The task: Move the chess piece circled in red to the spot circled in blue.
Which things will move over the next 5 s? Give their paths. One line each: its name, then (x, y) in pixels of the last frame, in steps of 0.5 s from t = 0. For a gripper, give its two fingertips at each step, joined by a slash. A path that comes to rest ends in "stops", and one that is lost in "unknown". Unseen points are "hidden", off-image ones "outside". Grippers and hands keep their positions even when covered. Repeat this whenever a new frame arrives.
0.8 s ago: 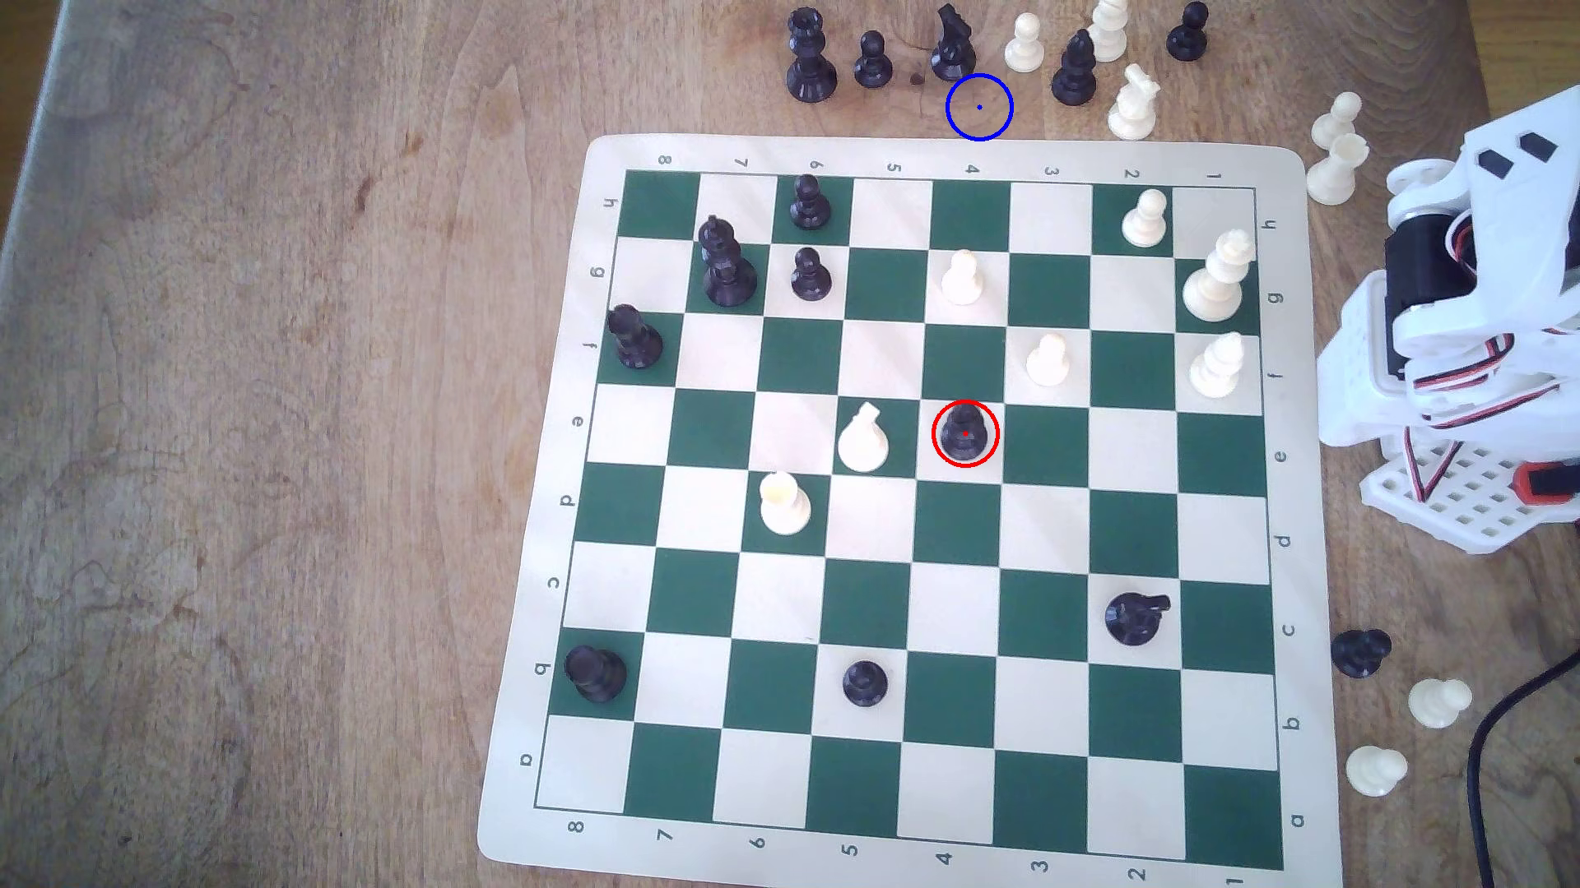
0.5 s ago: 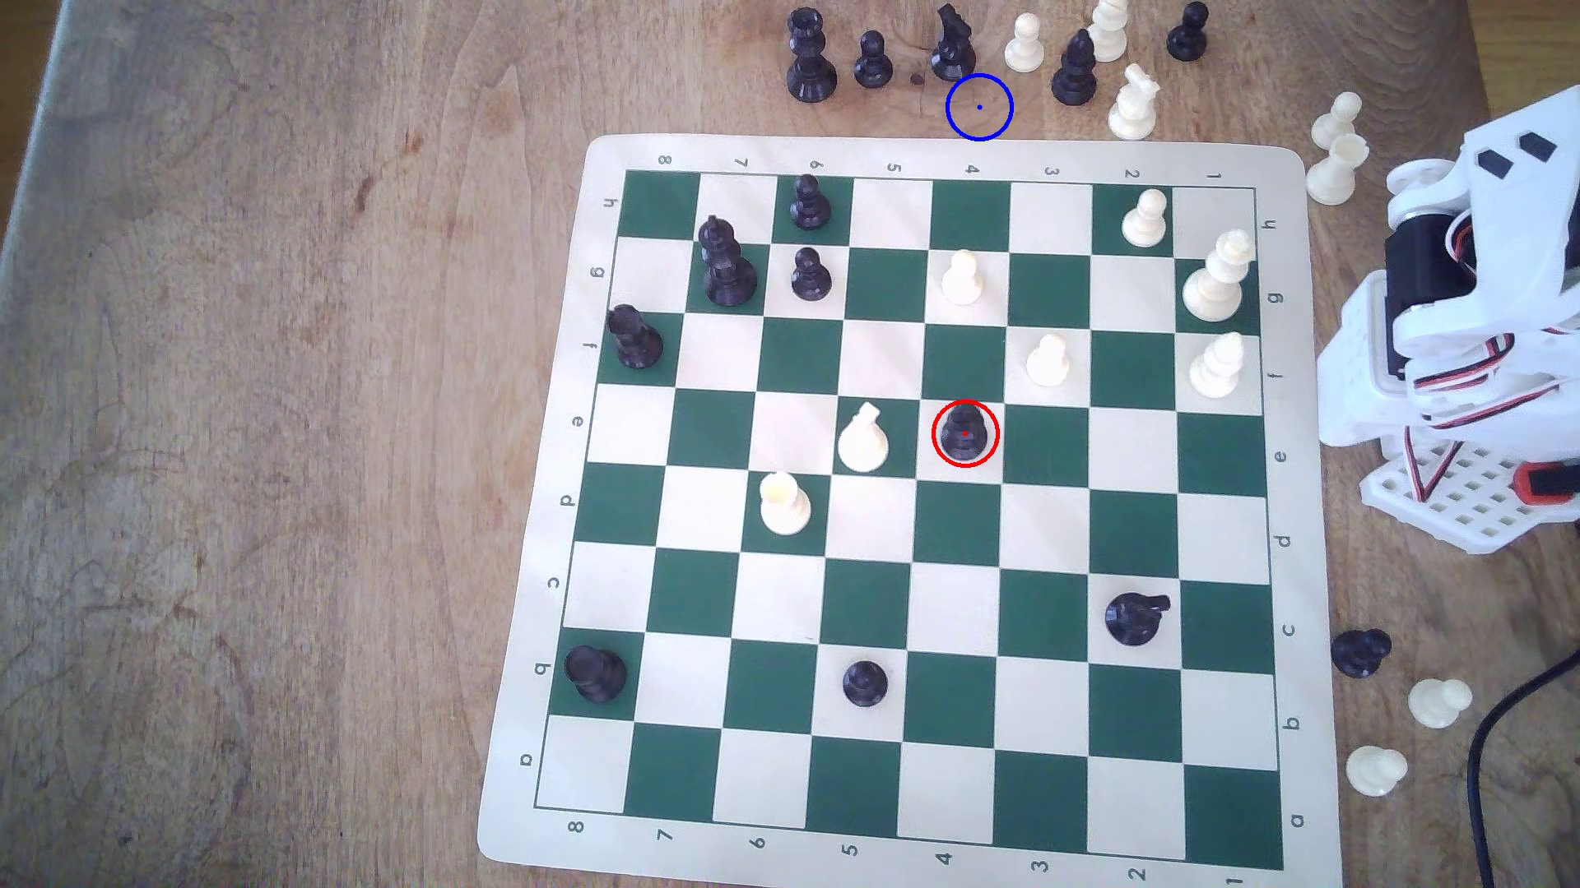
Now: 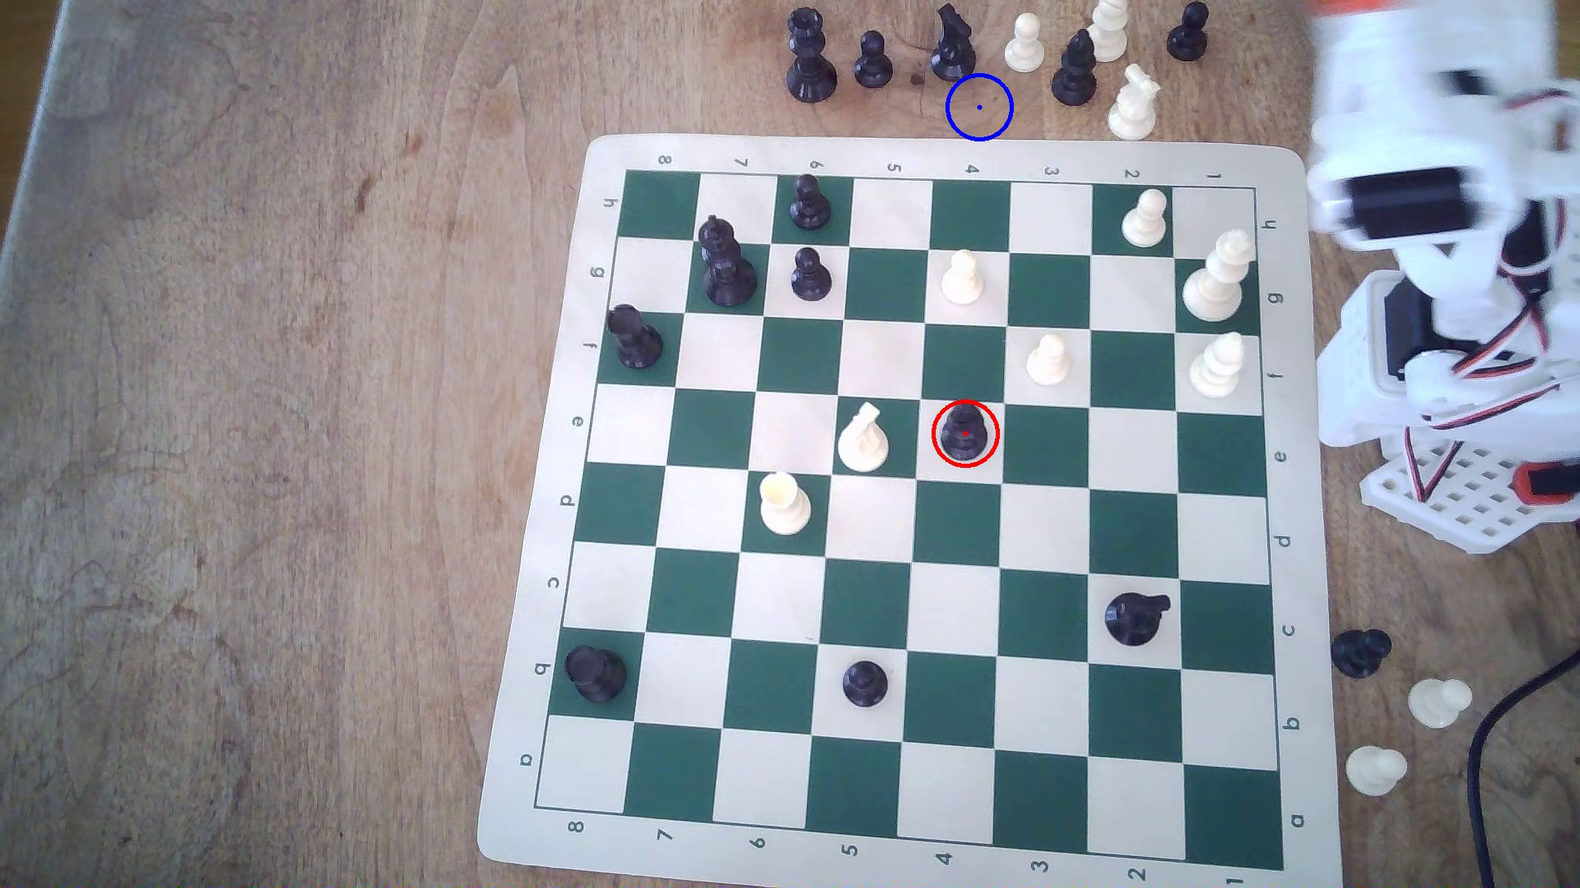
gripper: outside (967, 209)/(967, 207) (988, 340)/(988, 314) (973, 397)/(978, 354) (965, 417)/(969, 368) (954, 433)/(957, 390) (954, 447)/(955, 415) (957, 449)/(958, 420) (976, 456)/(976, 440) (957, 225)/(964, 210) (1007, 49)/(1016, 37)

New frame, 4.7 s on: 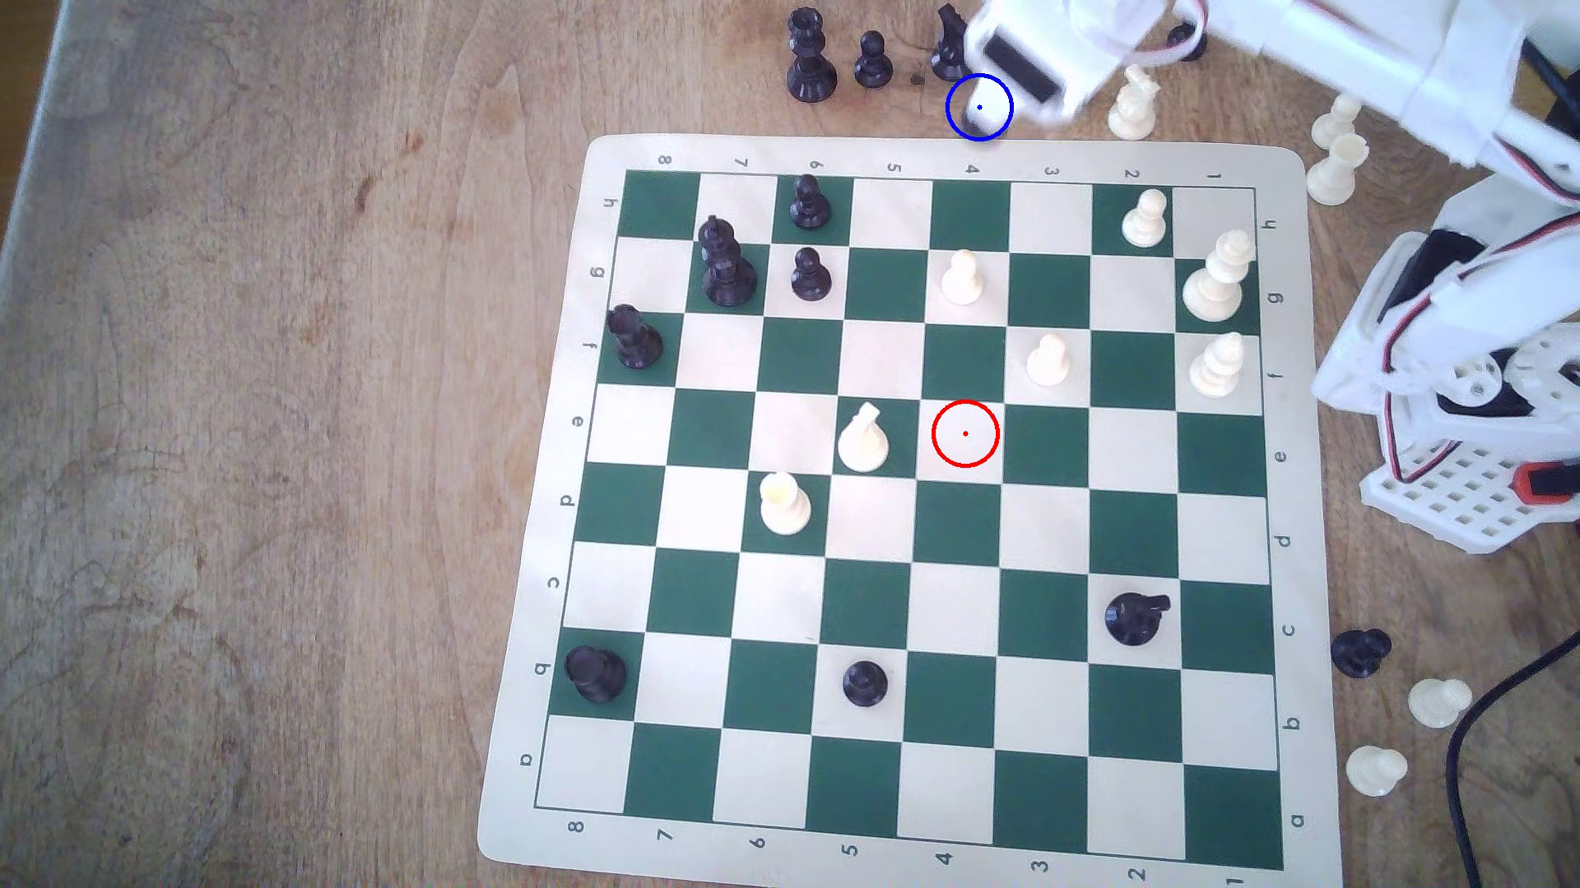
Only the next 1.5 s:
gripper: (986, 110)/(994, 96) (981, 70)/(990, 58) (973, 125)/(980, 113) (965, 111)/(973, 99)

